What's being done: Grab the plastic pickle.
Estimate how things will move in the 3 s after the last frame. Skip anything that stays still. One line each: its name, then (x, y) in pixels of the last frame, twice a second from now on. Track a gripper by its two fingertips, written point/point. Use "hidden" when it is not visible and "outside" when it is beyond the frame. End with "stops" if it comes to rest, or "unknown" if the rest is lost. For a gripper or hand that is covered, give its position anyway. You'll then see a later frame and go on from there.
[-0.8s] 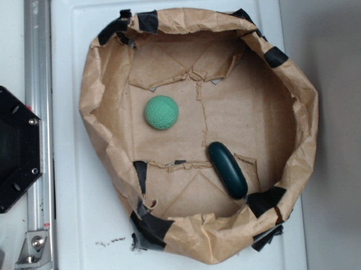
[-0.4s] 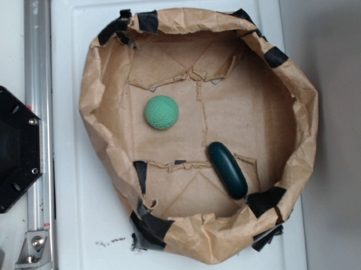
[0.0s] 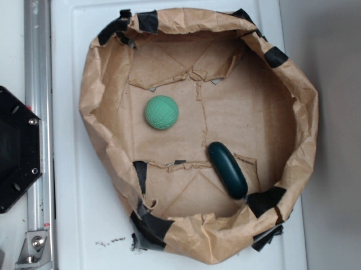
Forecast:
black robot gripper: outside outside (177, 173)/(229, 88) (208, 179)/(256, 115) (212, 180)/(250, 141) (214, 175)/(241, 153) (196, 142)/(218, 124)

